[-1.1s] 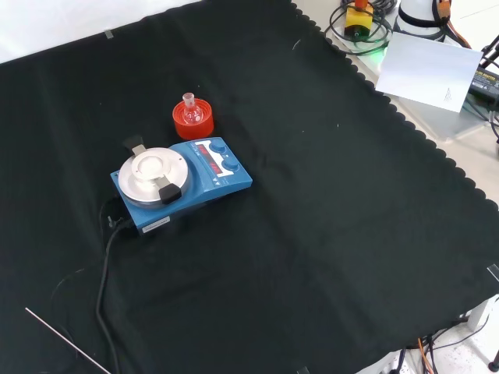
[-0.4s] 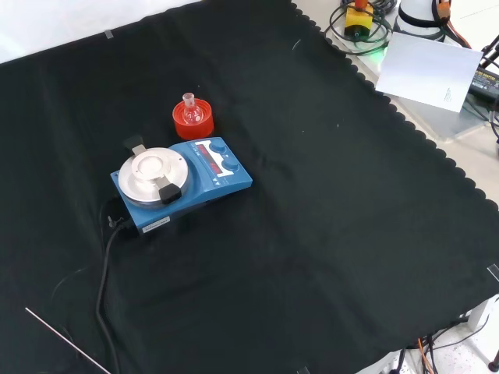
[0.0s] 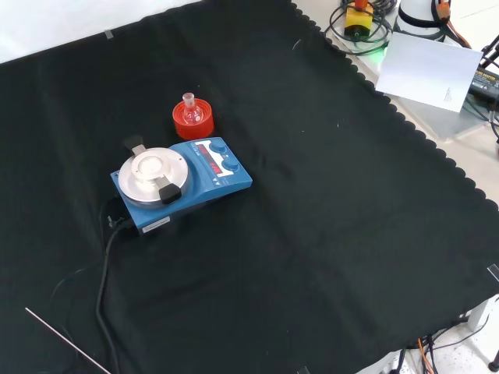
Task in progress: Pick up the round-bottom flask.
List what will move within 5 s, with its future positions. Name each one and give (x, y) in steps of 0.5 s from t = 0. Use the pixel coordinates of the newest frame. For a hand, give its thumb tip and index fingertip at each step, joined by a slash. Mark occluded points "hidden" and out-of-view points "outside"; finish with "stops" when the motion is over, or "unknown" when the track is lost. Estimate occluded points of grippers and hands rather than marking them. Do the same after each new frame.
white robot hand: outside outside (220, 20)/(180, 12) (189, 51)/(154, 43) (186, 62)/(150, 51) (189, 71)/(155, 60) (193, 81)/(161, 72) (195, 91)/(165, 83) (195, 98)/(168, 91) (196, 100)/(169, 93) (197, 101)/(171, 95)

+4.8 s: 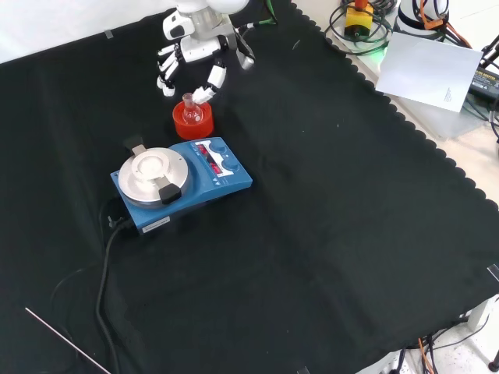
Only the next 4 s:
white robot hand: (196, 100)/(170, 94) (197, 102)/(173, 96) (198, 103)/(175, 98) (198, 103)/(177, 98) (196, 103)/(179, 98) (196, 104)/(180, 100) (196, 105)/(180, 100) (196, 105)/(181, 98) (196, 104)/(182, 96)

